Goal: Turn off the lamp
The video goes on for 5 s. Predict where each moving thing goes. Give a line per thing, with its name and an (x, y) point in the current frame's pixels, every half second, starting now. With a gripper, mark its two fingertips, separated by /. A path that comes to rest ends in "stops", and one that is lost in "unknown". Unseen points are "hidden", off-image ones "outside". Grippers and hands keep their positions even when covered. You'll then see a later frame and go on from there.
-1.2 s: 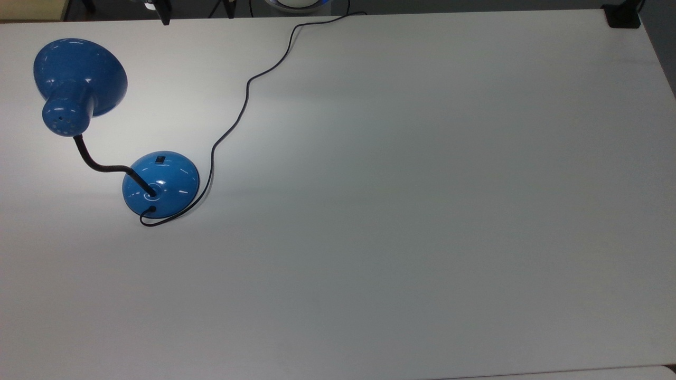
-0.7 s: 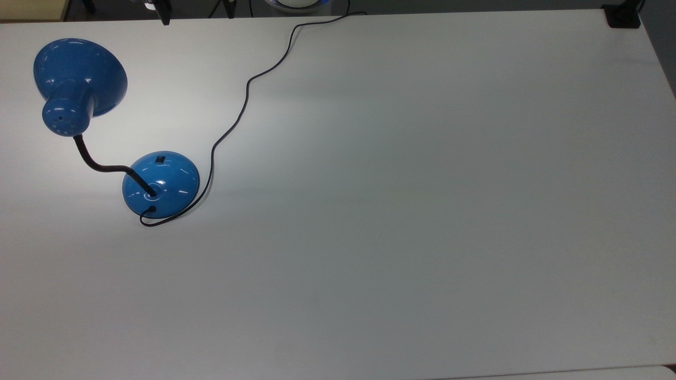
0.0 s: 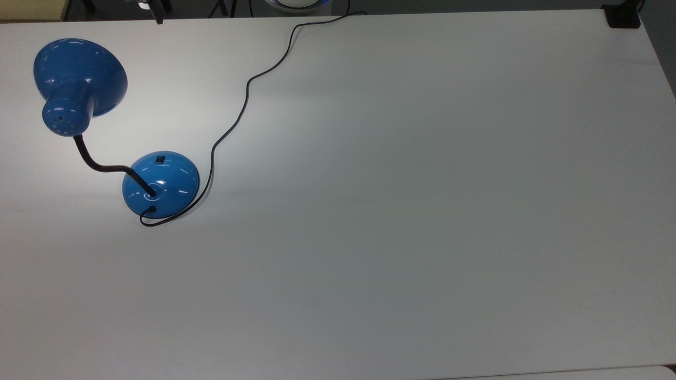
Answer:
gripper: (163, 20)/(221, 13) (130, 33)/(186, 22) (132, 85)/(151, 83) (150, 121)/(151, 121) (152, 141)/(152, 141) (159, 149)/(159, 149) (161, 154)/(162, 154) (163, 155)/(164, 155) (168, 150)/(168, 150) (164, 92)/(173, 90) (141, 25)/(187, 11)

